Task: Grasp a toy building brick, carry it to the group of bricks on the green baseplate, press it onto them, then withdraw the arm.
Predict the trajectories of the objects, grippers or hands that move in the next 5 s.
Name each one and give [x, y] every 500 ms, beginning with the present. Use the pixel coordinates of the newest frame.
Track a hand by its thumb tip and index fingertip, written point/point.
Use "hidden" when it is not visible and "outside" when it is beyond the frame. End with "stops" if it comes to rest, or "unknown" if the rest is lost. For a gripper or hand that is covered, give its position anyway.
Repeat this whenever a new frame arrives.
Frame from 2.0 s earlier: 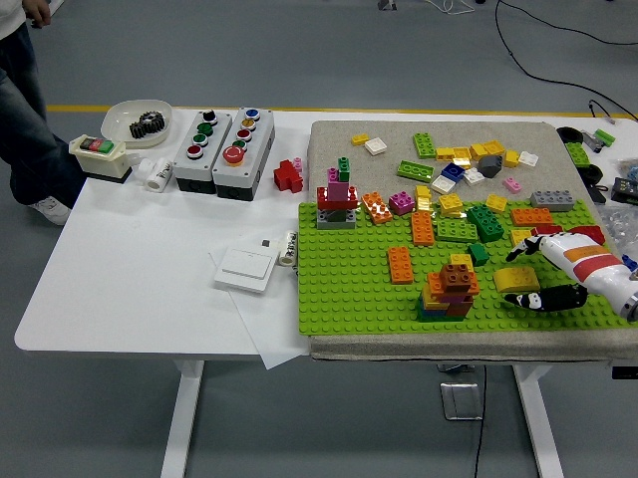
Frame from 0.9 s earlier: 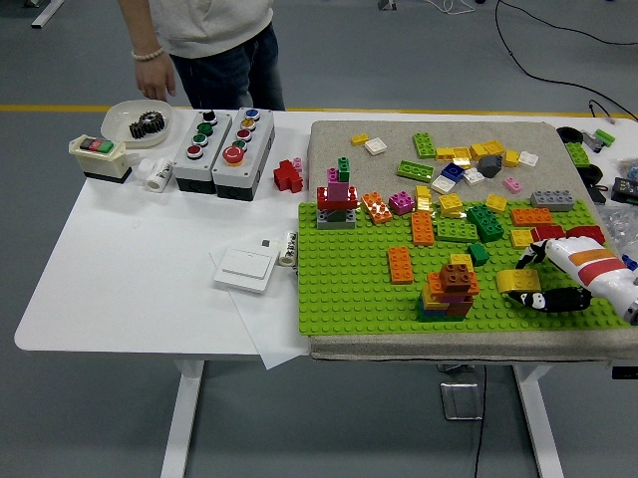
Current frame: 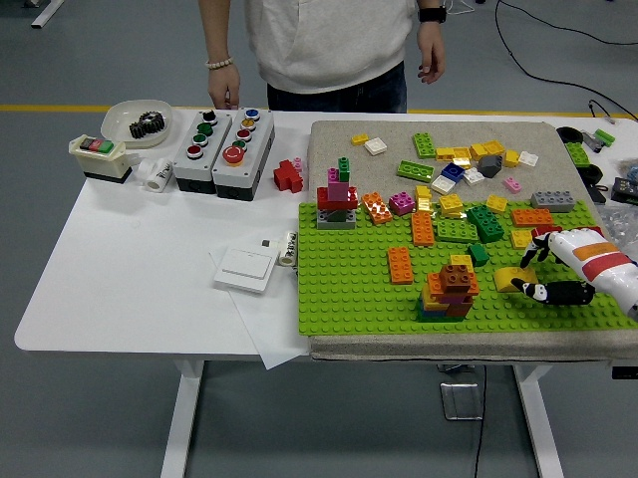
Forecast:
yellow curved toy brick: [515, 280] [515, 279] [516, 279] [516, 279] [516, 279] [516, 279] [516, 280] [514, 282] [515, 276] [517, 261] [505, 244]
white and black robot hand: [512, 281]/[521, 266] [516, 274]/[525, 262] [511, 305]/[506, 242] [511, 301]/[510, 243] [510, 299]/[512, 249] [510, 298]/[515, 257] [510, 297]/[520, 265] [509, 294]/[518, 268] [510, 287]/[517, 263] [511, 272]/[519, 247] [501, 257]/[505, 229]
human hand on the left: [234, 106]/[227, 113] [229, 99]/[238, 109] [245, 105]/[252, 115] stops
human hand on the right: [420, 75]/[426, 83] [481, 114]/[495, 116] [473, 117]/[494, 122] [473, 117]/[494, 122] [473, 117]/[494, 122] [473, 117]/[494, 122] [473, 117]/[494, 122] [473, 117]/[494, 122] [488, 136]/[518, 145] [526, 183]/[576, 205] [516, 199]/[556, 203]

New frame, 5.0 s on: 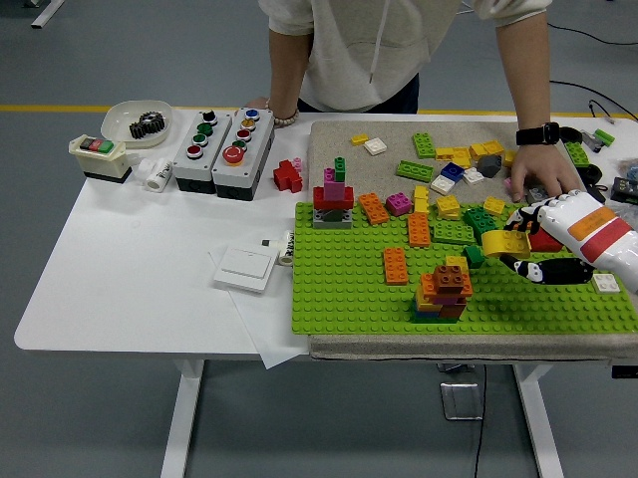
yellow curved toy brick: [505, 244] [475, 251] [462, 250] [455, 259] [451, 271] stops
white and black robot hand: [501, 257]/[505, 229] [472, 265]/[473, 235] [459, 264]/[462, 234] [449, 272]/[454, 243] [443, 279]/[445, 253] [440, 280]/[445, 253] [440, 280]/[446, 255] [438, 272]/[444, 243] [454, 235]/[460, 192] [511, 217]/[522, 186] [532, 168]/[535, 137]
human hand on the right: [516, 199]/[556, 203] [522, 195]/[563, 203] [464, 180]/[499, 199] [437, 179]/[467, 201] [437, 179]/[463, 202] stops

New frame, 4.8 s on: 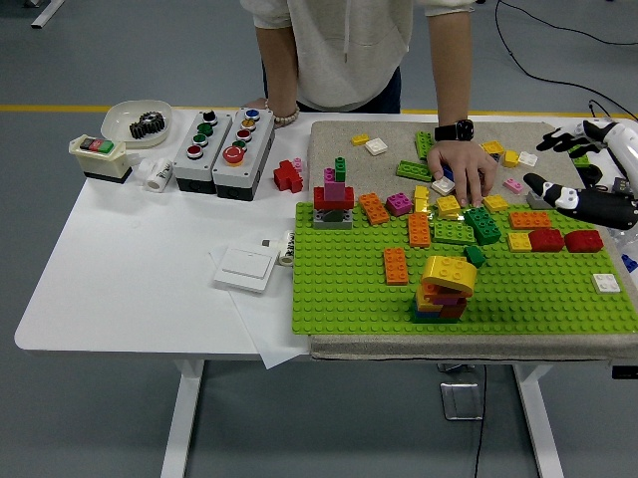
white and black robot hand: [525, 177]/[537, 147] [542, 155]/[530, 122] [580, 177]/[473, 176] [502, 264]/[420, 271] [452, 338]/[400, 342] [432, 357]/[391, 355] [430, 340]/[392, 334] [430, 322]/[395, 314] [436, 306]/[402, 299] [440, 300]/[409, 295] [444, 293]/[415, 288]

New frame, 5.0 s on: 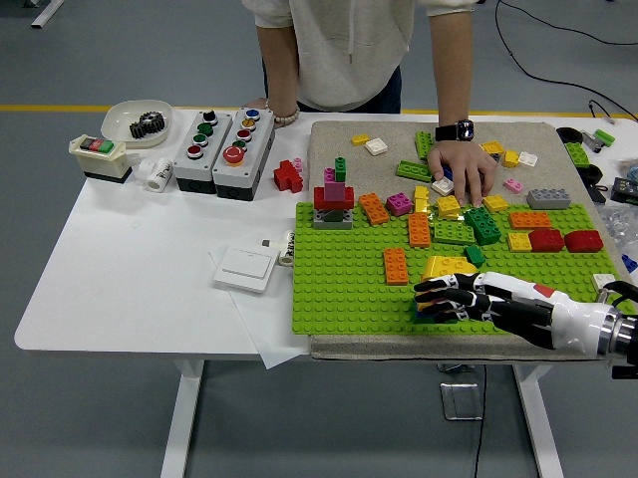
white and black robot hand: [444, 293]/[415, 288] [446, 291]/[417, 285] [446, 291]/[417, 285] [445, 297]/[415, 290] [462, 296]/[423, 283] [492, 233]/[462, 216] [470, 266]/[461, 215] [443, 318]/[436, 253] [434, 338]/[424, 272] [433, 345]/[421, 281] [435, 345]/[425, 286]

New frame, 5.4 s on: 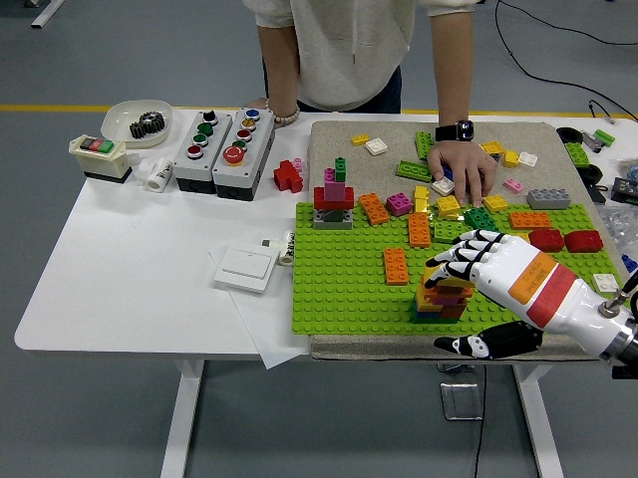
white and black robot hand: [435, 343]/[427, 285] [437, 343]/[430, 288] [442, 341]/[437, 289] [445, 341]/[440, 288] [447, 341]/[443, 288] [446, 341]/[442, 288] [445, 342]/[441, 289] [444, 343]/[440, 291] [443, 347]/[439, 294] [443, 338]/[439, 285] [466, 263]/[471, 211]
human hand on the left: [244, 105]/[252, 115] [244, 105]/[252, 115] [244, 105]/[252, 115] [244, 105]/[252, 115] [244, 105]/[252, 115] [244, 105]/[252, 115] [244, 105]/[252, 115] [243, 104]/[251, 114] [245, 57]/[246, 68] outside [183, 4]/[180, 9]
human hand on the right: [438, 179]/[461, 205] [438, 179]/[461, 205] [438, 179]/[461, 205] [438, 179]/[461, 205] [438, 179]/[461, 205] [438, 179]/[461, 205] [438, 179]/[461, 205] [438, 178]/[461, 205] [437, 169]/[462, 203] [414, 98]/[435, 115] [353, 46]/[366, 52]

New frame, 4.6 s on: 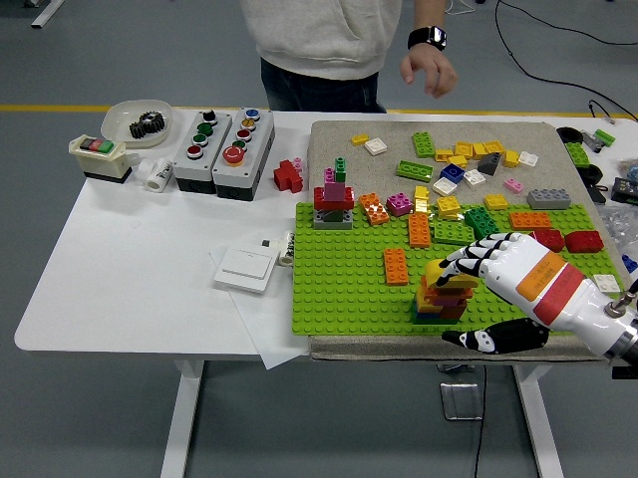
white and black robot hand: [443, 336]/[439, 283] [472, 245]/[478, 193] [551, 132]/[566, 80] [622, 123]/[633, 90] outside [636, 149]/[634, 108] [636, 152]/[626, 116] [636, 151]/[627, 116] [636, 150]/[629, 115] [636, 152]/[625, 116] [636, 153]/[623, 117]
human hand on the left: outside [183, 4]/[180, 9] [20, 10]/[13, 19] outside outside outside outside outside outside outside outside
human hand on the right: [409, 82]/[429, 93] [339, 37]/[350, 42] [96, 107]/[80, 111] outside outside outside outside outside outside outside outside

